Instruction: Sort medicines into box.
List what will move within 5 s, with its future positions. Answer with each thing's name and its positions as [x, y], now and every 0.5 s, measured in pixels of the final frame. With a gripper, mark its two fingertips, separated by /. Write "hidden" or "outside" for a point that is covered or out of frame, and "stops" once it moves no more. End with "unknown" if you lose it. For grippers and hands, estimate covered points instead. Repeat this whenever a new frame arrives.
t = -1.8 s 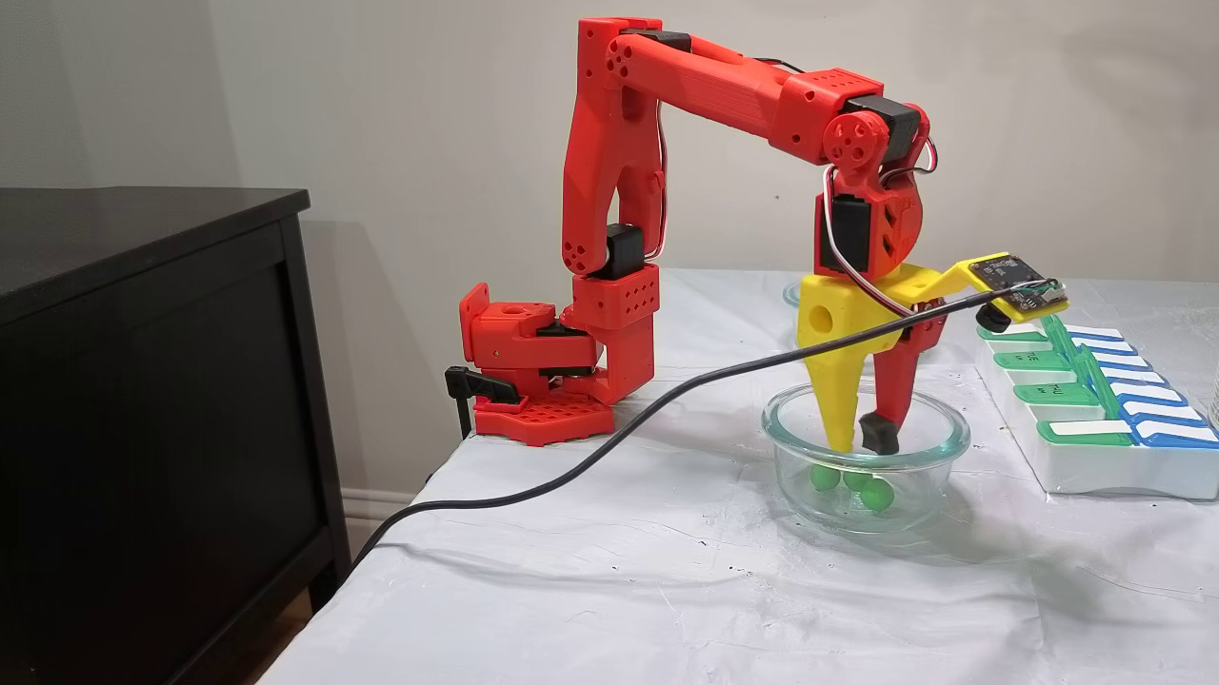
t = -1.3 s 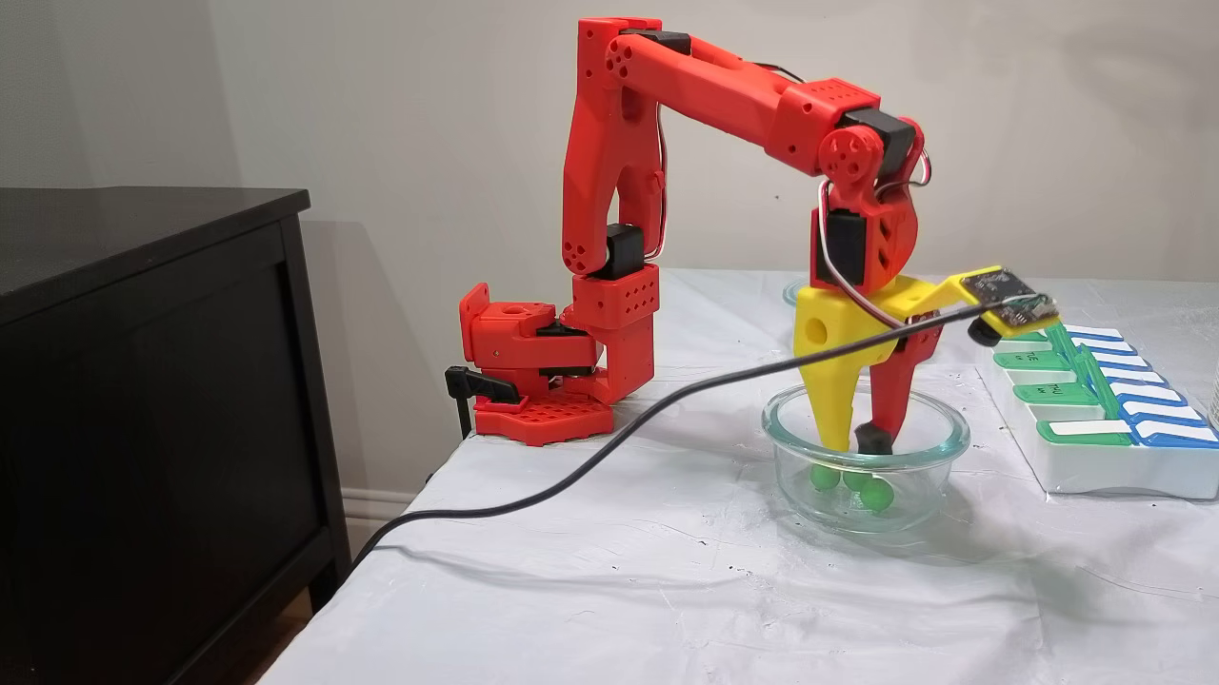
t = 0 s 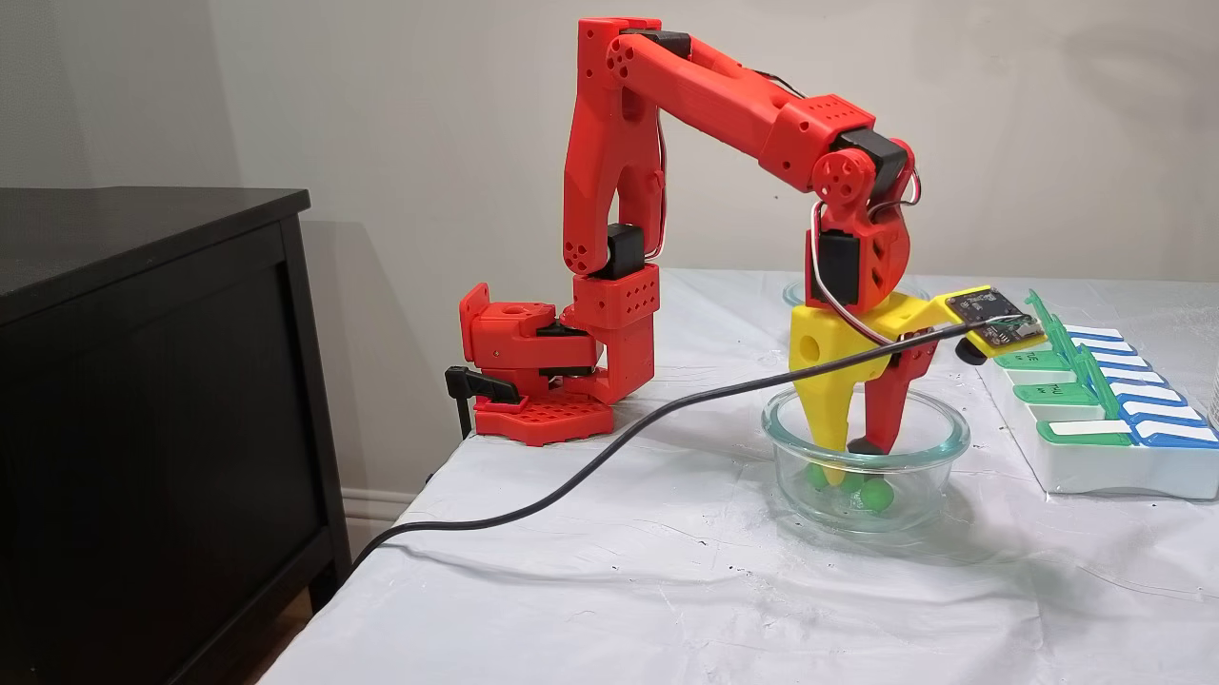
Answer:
green ball: [855, 474] [852, 475] [883, 443] [931, 325] [983, 274] [990, 306] [1006, 337] hidden hidden hidden hidden
robot gripper: [836, 485]/[863, 472] [838, 485]/[860, 472] [868, 453]/[898, 440] [916, 339]/[947, 320] [968, 289]/[996, 266] [979, 318]/[1004, 297] [996, 350]/[1019, 329] [998, 350]/[1042, 314] [960, 333]/[977, 325] [892, 363]/[912, 356] [836, 394]/[864, 389]

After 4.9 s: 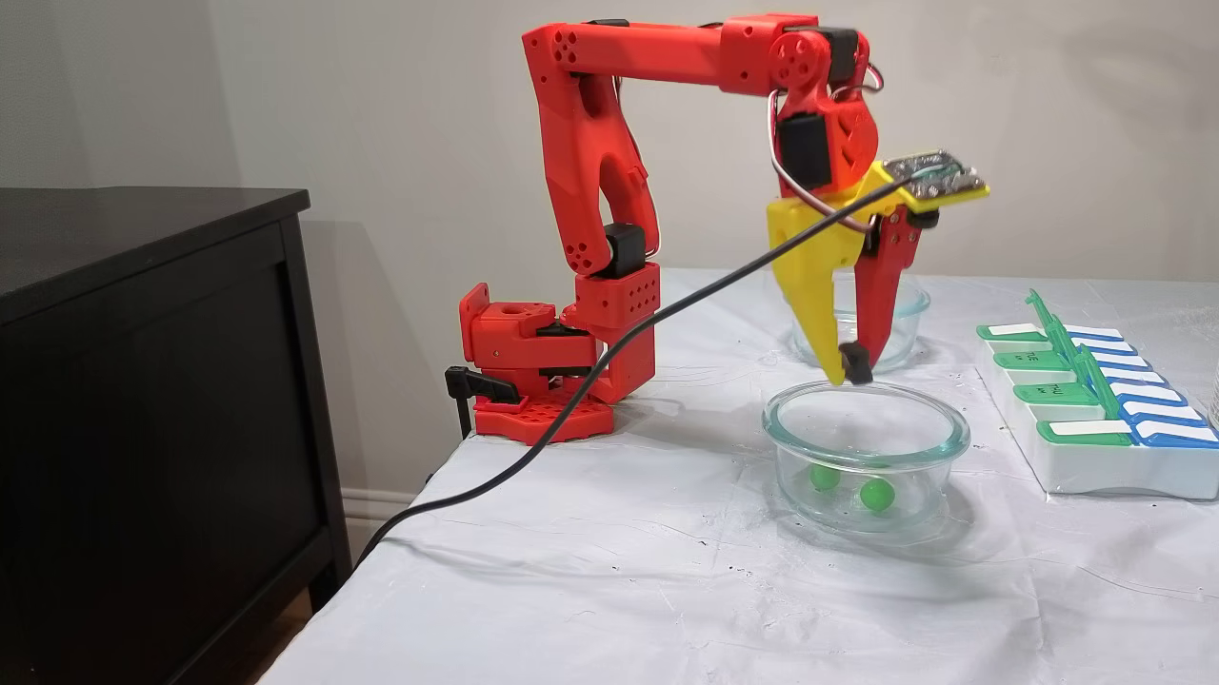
green ball: [825, 476] [825, 476] [825, 476] [825, 476] [825, 476] [825, 476] [828, 474] [829, 474] [900, 399] [988, 304] [1011, 299]
robot gripper: [838, 386]/[859, 381] [825, 426]/[874, 420] [809, 457]/[858, 450] [805, 469]/[851, 457] [807, 478]/[851, 468] [808, 479]/[848, 468] [812, 486]/[848, 476] [813, 487]/[848, 478] [887, 414]/[920, 399] [979, 323]/[1009, 301] [1004, 318]/[1032, 295]

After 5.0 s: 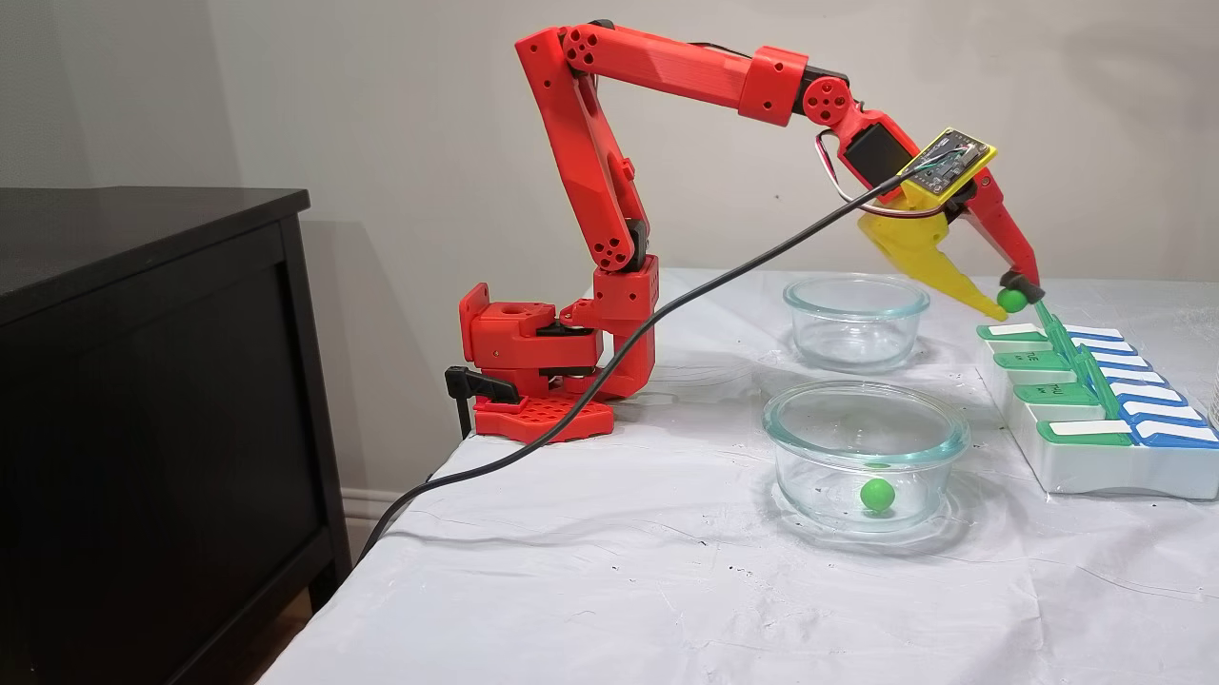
green ball: [1011, 299] [994, 328] [989, 359] [1004, 351] [1018, 340] [1026, 357] hidden hidden hidden hidden hidden
robot gripper: [1004, 318]/[1032, 295] [985, 348]/[1013, 325] [981, 378]/[1008, 359] [996, 370]/[1024, 349] [1010, 357]/[1039, 336] [1013, 359]/[1044, 336] [1012, 367]/[1053, 338] [957, 358]/[976, 346] [897, 373]/[913, 365] [870, 413]/[897, 405] [851, 459]/[890, 449]

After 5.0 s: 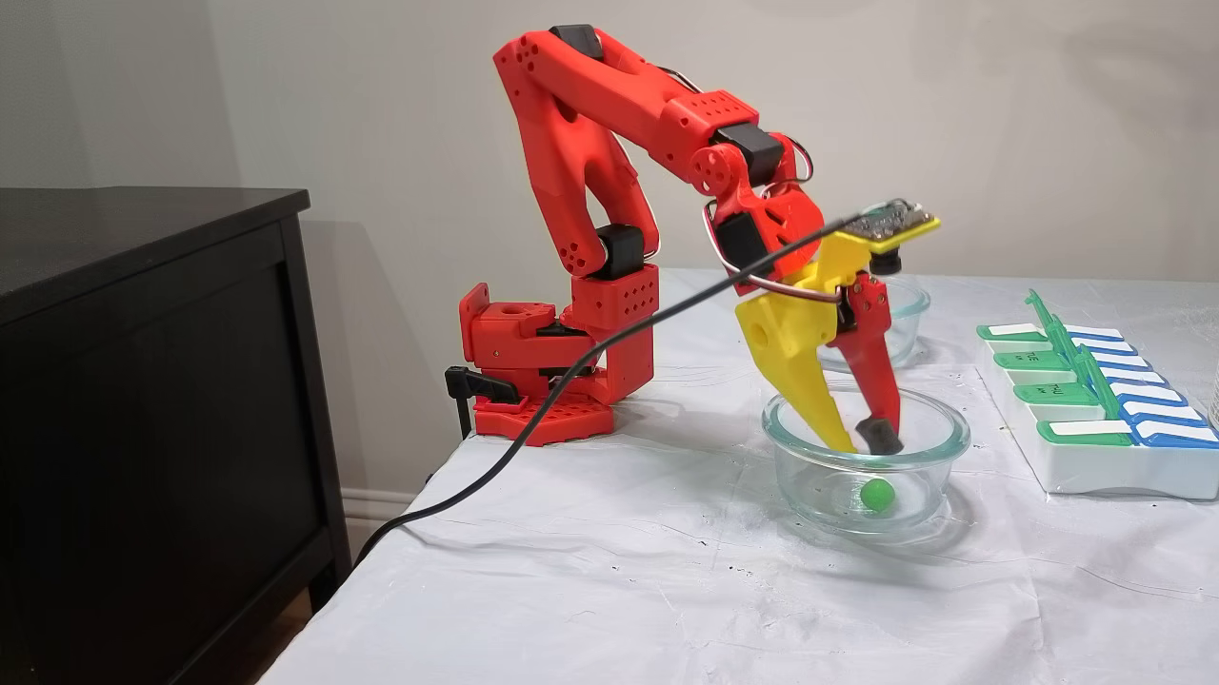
robot gripper: [851, 459]/[890, 449] [858, 471]/[891, 458] [865, 484]/[893, 468] [862, 492]/[891, 475] [862, 496]/[895, 476] [866, 500]/[901, 479] [869, 506]/[905, 485] [870, 512]/[905, 492] stops

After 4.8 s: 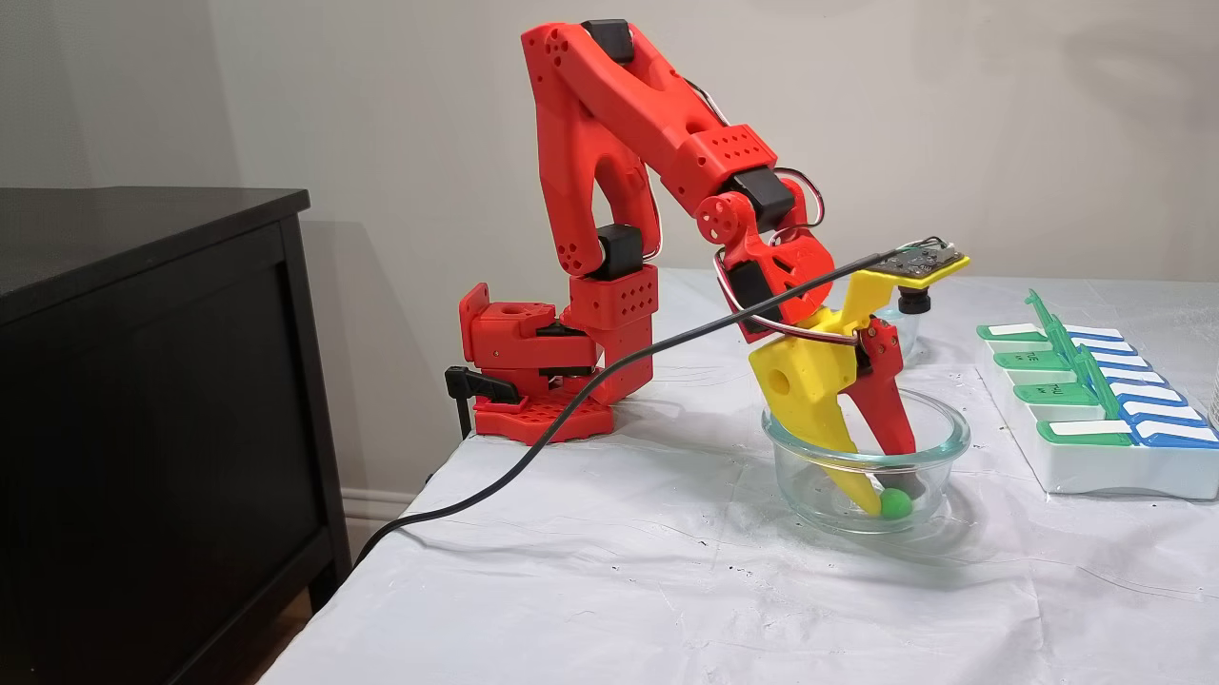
green ball: [893, 504] [893, 504] [893, 504] [893, 504] [893, 504] [895, 504] [890, 500] [935, 331] [1040, 391] [1067, 405] hidden
robot gripper: [876, 514]/[912, 493] [878, 512]/[914, 491] [884, 512]/[920, 491] [883, 512]/[917, 491] [878, 512]/[912, 491] [884, 514]/[914, 497] [878, 510]/[907, 491] [920, 346]/[950, 318] [1023, 405]/[1055, 384] [1051, 418]/[1084, 399] [1065, 419]/[1109, 390]

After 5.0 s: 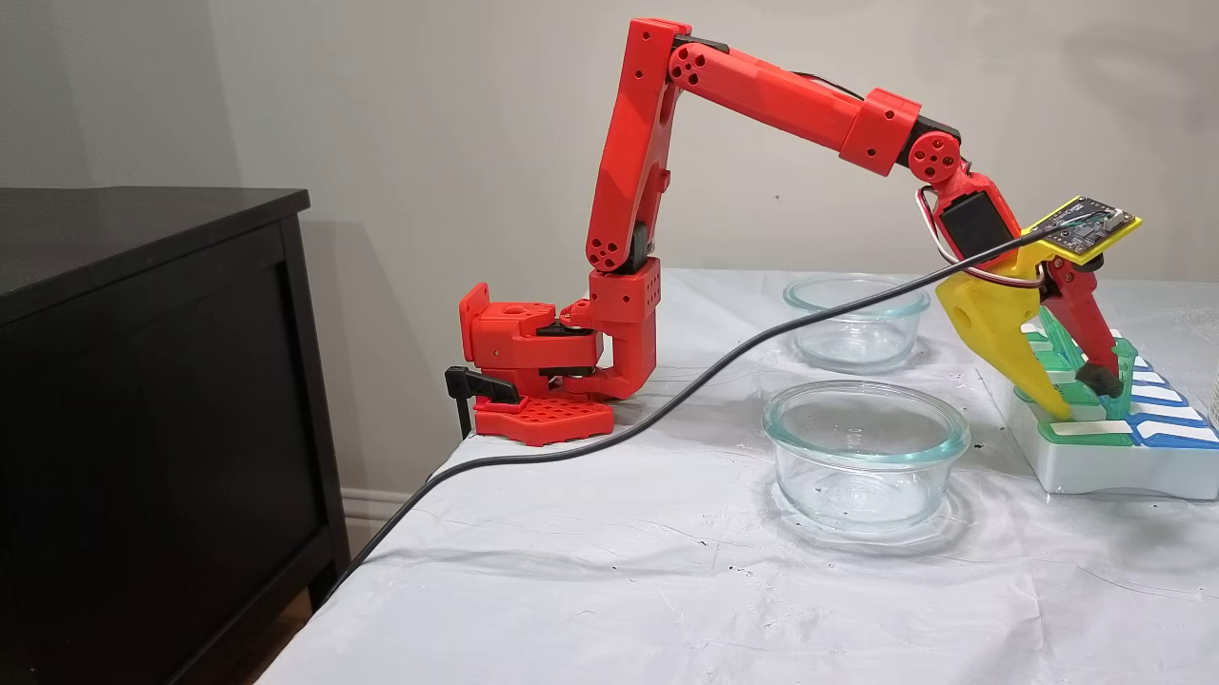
green pill box lid: [1044, 314] [1044, 314] [1044, 314] [1044, 314] [1043, 315] [1040, 317] [1032, 329] [1024, 340] stops
robot gripper: [1065, 419]/[1109, 390] [1042, 415]/[1063, 403] [1036, 249]/[1049, 238] [1038, 256]/[1050, 247] [1046, 290]/[1057, 279] [1050, 297]/[1062, 288] [1025, 325]/[1038, 316] [1006, 338]/[1019, 332] [998, 344]/[1011, 339] [1069, 259]/[1082, 247] [1097, 261]/[1109, 251]

